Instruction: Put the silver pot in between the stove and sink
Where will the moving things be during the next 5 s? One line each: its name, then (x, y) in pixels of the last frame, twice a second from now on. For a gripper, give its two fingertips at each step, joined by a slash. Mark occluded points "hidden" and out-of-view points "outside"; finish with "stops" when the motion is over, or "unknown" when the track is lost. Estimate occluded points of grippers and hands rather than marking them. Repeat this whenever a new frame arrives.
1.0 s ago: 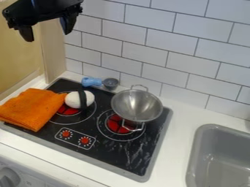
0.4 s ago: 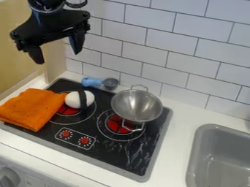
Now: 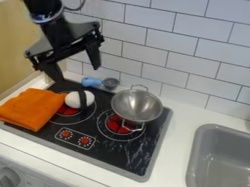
silver pot: (137, 107) (137, 107) (137, 107) (137, 107) (137, 107) (139, 108) (141, 109) (143, 110) (147, 112) (151, 120) (157, 147)
black robot gripper: (61, 83)/(96, 69) (70, 99)/(103, 84) (79, 111)/(111, 96) (89, 118)/(122, 105) (98, 124)/(133, 114) (115, 124)/(131, 117) (122, 124)/(129, 118) (122, 125)/(129, 120) (121, 127)/(129, 122) (120, 135)/(129, 131) (124, 162)/(134, 159)

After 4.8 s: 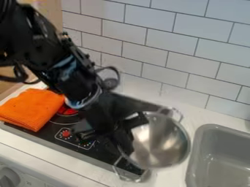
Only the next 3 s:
silver pot: (154, 141) (161, 155) (161, 158) (168, 154) (169, 153) stops
black robot gripper: (121, 157)/(131, 153) (129, 169)/(139, 167) (134, 171)/(143, 167) (137, 166)/(149, 163) (129, 155)/(149, 151) (118, 143)/(147, 137) (107, 131)/(145, 123)

